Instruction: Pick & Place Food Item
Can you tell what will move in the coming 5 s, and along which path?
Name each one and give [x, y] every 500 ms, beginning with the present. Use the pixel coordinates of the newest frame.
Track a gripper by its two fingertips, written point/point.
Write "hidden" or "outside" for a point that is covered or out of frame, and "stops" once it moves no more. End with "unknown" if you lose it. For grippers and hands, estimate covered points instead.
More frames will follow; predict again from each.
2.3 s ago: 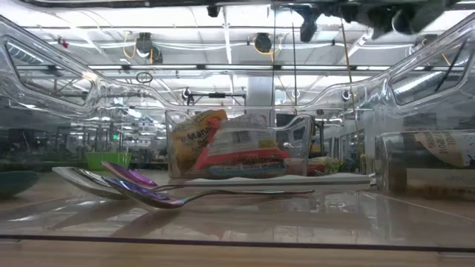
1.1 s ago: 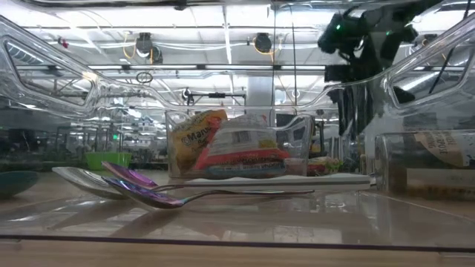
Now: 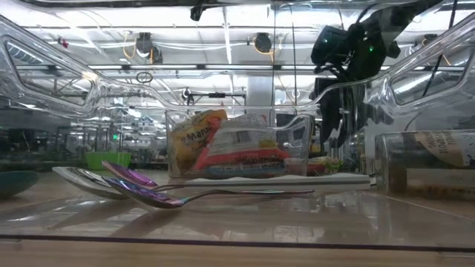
pink ramen packet: [319, 166] [319, 166] [319, 166] [320, 146] [320, 126] [321, 105] [288, 82] [255, 58] [244, 83] [245, 101] [251, 106]
robot's left gripper: outside outside outside outside outside outside outside [237, 3]/outside [234, 7]/outside [235, 5]/outside [234, 9]/outside
robot's right gripper: [332, 143]/[322, 138] [331, 153]/[321, 147] [329, 168]/[320, 161] [317, 161]/[317, 161] [324, 131]/[324, 130] [331, 75]/[331, 75] [306, 22]/[306, 22] [269, 24]/[269, 24] [258, 52]/[258, 53] [267, 91]/[267, 91] [272, 98]/[273, 100]

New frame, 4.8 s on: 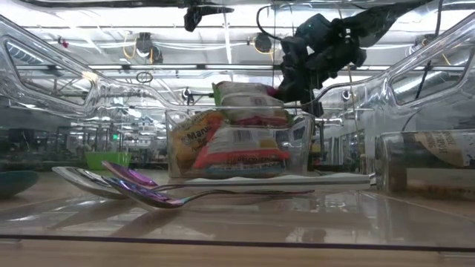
pink ramen packet: [251, 105] [251, 106] [267, 125] [280, 140] stops
robot's left gripper: [234, 7]/outside [234, 9]/outside [242, 29]/[245, 14] [259, 84]/[265, 72] [267, 61]/[273, 47] [277, 32]/[280, 13] outside outside outside outside outside
robot's right gripper: [271, 98]/[271, 98] [272, 95]/[275, 103] [272, 61]/[275, 76] [269, 56]/[271, 70] [269, 54]/[271, 68] [264, 40]/[266, 56] outside outside outside outside/[310, 6] [316, 11]/[307, 31]

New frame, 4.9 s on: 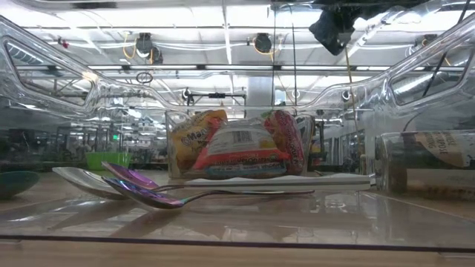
teal spoon: [15, 183] [15, 183] [15, 183] [15, 183] [15, 183] [16, 183] [19, 184] [26, 184] [29, 153] [71, 79] hidden
robot's left gripper: outside [13, 44]/outside outside outside [6, 163]/outside [3, 185]/outside outside outside outside [56, 103]/[56, 103] outside
robot's right gripper: [320, 3]/[310, 25] [328, 33]/[320, 50] [329, 33]/[320, 50] [329, 33]/[320, 51] [328, 33]/[321, 51] [328, 33]/[321, 51] [328, 33]/[321, 51] [328, 33]/[321, 51] [328, 34]/[320, 51] [322, 26]/[314, 44] outside

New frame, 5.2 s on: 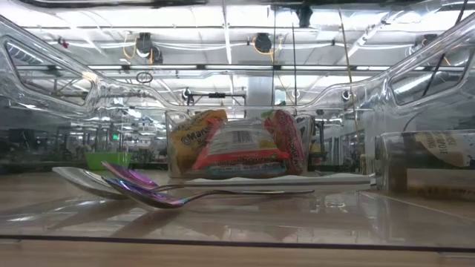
robot's right gripper: outside outside outside/[261, 9] outside/[262, 10] outside/[262, 8] outside/[261, 4] [260, 3]/[260, 4] outside outside outside outside

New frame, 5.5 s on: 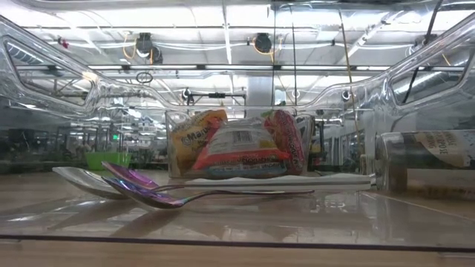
teal spoon: hidden hidden hidden hidden [239, 96] [243, 110] [242, 110] [242, 125] [247, 167] [249, 183] [249, 183]
clear plastic bin: [237, 125] [237, 125] [241, 125] [245, 125] [251, 125] [256, 127] stops
iridescent metal spoon: [200, 194] [200, 194] [208, 194] [218, 194] stops
silver spoon with white handle: [212, 184] [212, 184] [223, 184] [237, 185] [246, 185] [250, 185] [253, 185] [256, 186] [265, 188] stops
purple metal spoon: [194, 182] [194, 182] [200, 182] [208, 183] [214, 183] [217, 183] stops
robot's right gripper: outside outside [233, 12]/[233, 12] [293, 106]/[293, 107] [281, 113]/[281, 113] [291, 131]/[291, 131] [290, 130]/[290, 130] [282, 122]/[281, 126] [247, 51]/[249, 68] outside outside

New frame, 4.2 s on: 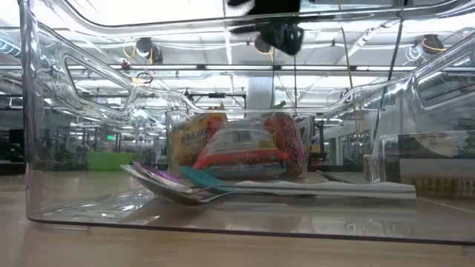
robot's left gripper: outside outside outside outside outside outside outside outside [78, 68]/[77, 68] outside outside
robot's right gripper: [235, 5]/[237, 27] outside outside outside outside outside outside outside outside outside outside

